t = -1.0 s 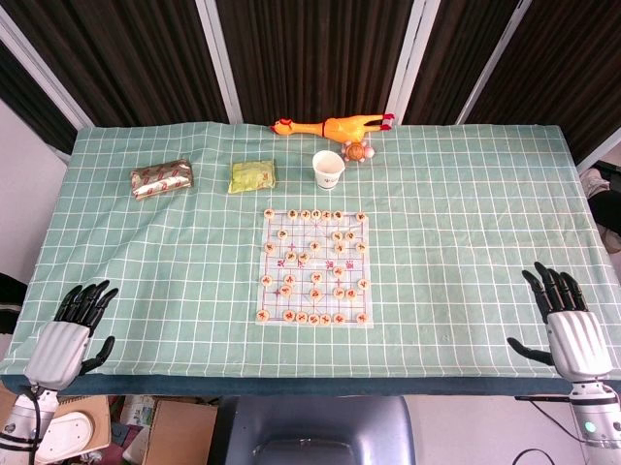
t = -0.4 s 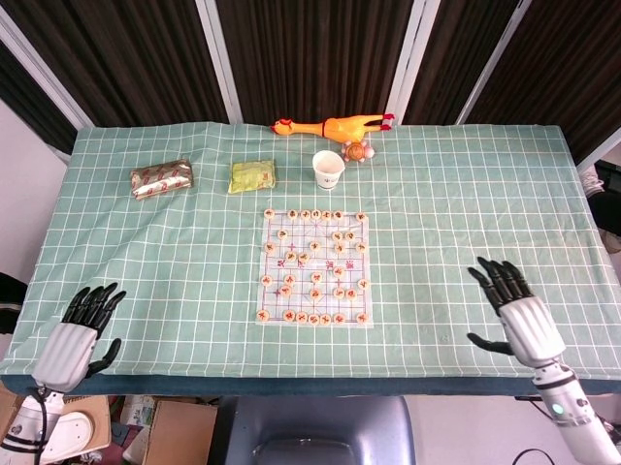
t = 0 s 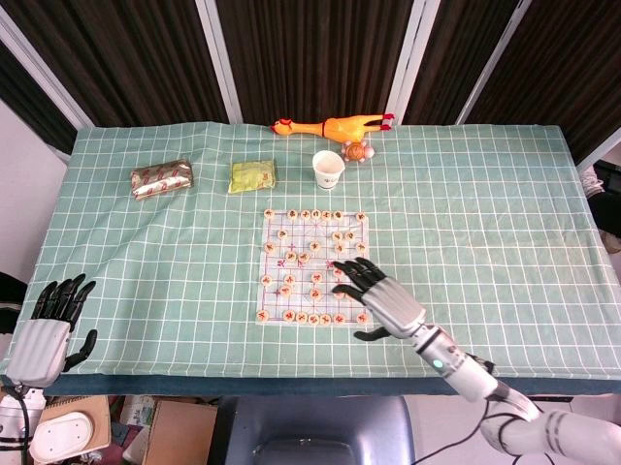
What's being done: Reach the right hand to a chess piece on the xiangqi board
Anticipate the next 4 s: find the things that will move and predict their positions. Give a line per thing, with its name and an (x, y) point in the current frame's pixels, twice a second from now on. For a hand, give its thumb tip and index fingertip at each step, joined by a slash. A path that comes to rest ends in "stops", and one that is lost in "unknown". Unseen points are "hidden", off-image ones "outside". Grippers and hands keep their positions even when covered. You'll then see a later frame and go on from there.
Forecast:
round wooden xiangqi piece with red character: (262, 316) (262, 316) (262, 316) (262, 316) (263, 316) (264, 314) (276, 315) stops
left robot hand: (94, 331)/(94, 283) (80, 330)/(77, 281) (64, 331)/(56, 282) (65, 332)/(57, 283) (64, 334)/(58, 284) stops
right robot hand: (355, 334)/(333, 290) (286, 327)/(269, 299) (267, 326)/(253, 308) (267, 323)/(257, 309) (267, 322)/(259, 310) (268, 320)/(259, 308) (278, 321)/(271, 309) (281, 325)/(269, 309) (320, 319)/(291, 271)

